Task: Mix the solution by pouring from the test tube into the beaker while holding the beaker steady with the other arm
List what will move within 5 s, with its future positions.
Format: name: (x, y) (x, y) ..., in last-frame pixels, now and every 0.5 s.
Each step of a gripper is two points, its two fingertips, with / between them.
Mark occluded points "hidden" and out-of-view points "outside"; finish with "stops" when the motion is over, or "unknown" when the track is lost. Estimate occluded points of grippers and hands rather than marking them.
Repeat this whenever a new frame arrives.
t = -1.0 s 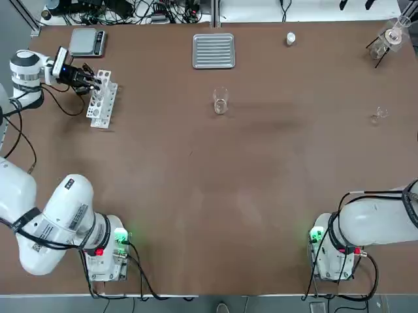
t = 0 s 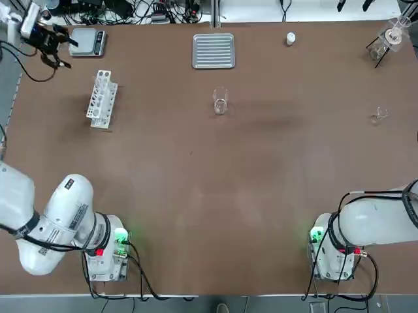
left gripper: (78, 45)/(71, 67) (79, 24)/(72, 42) outside outside outside outside outside outside outside outside outside

